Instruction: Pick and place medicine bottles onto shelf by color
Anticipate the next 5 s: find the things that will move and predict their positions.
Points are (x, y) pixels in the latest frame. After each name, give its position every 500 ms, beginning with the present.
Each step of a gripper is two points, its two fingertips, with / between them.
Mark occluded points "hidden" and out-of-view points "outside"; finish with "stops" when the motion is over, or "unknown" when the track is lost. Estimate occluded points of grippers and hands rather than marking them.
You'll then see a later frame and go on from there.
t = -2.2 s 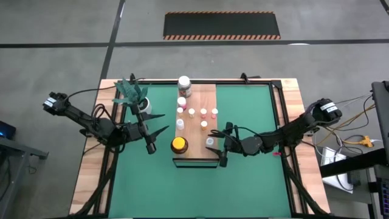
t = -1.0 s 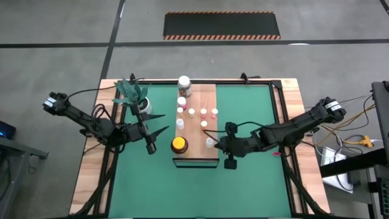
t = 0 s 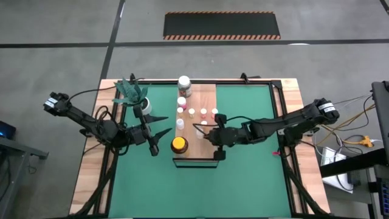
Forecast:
robot's left gripper: (168, 118)/(172, 128) (168, 118)/(171, 127) (183, 120)/(183, 121) (200, 124)/(200, 125) (203, 123)/(203, 124) (202, 124)/(202, 125) (200, 126)/(200, 126) (200, 127)/(200, 127) (198, 127)/(198, 127) (200, 124)/(200, 124) (194, 127)/(194, 128)
robot's right gripper: (204, 136)/(204, 136) (205, 138)/(205, 138) (217, 142)/(217, 142) (222, 141)/(222, 141) (229, 138)/(229, 138) (229, 138)/(229, 138) (229, 138)/(229, 138) (229, 138)/(229, 138) (229, 138)/(229, 138) (229, 138)/(229, 138) (224, 133)/(224, 133)

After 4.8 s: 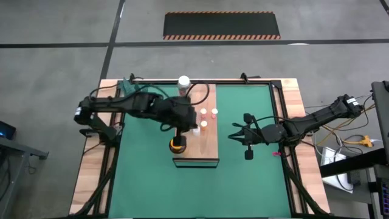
small white bottle: (197, 131) (197, 131) (196, 130) (196, 130) (196, 130) (195, 130) (194, 130) (194, 130) (193, 124) stops
robot's left gripper: (197, 126)/(197, 126) (190, 127)/(189, 127) (179, 122)/(179, 123) (173, 120)/(173, 120) stops
robot's right gripper: (228, 137)/(228, 137) (215, 130)/(215, 130) (203, 132)/(203, 132) (196, 128)/(196, 128) (196, 128)/(196, 128) (194, 126)/(194, 126) (194, 122)/(194, 122) (194, 127)/(194, 127) (194, 122)/(194, 122) (193, 120)/(193, 120) (210, 129)/(210, 129)

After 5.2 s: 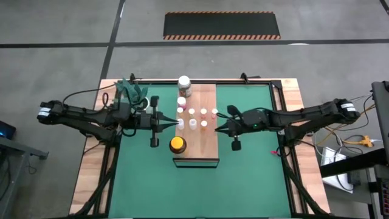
robot's left gripper: (178, 122)/(178, 122) (174, 124)/(174, 124) (164, 131)/(164, 131) (158, 131)/(158, 131) (153, 132)/(153, 132) (149, 135)/(149, 136) stops
robot's right gripper: (214, 130)/(214, 130) (223, 130)/(223, 130) (237, 133)/(237, 133) (243, 133)/(243, 133) (244, 132)/(244, 132) (251, 129)/(251, 129) (250, 124)/(250, 124) (245, 123)/(245, 123) stops

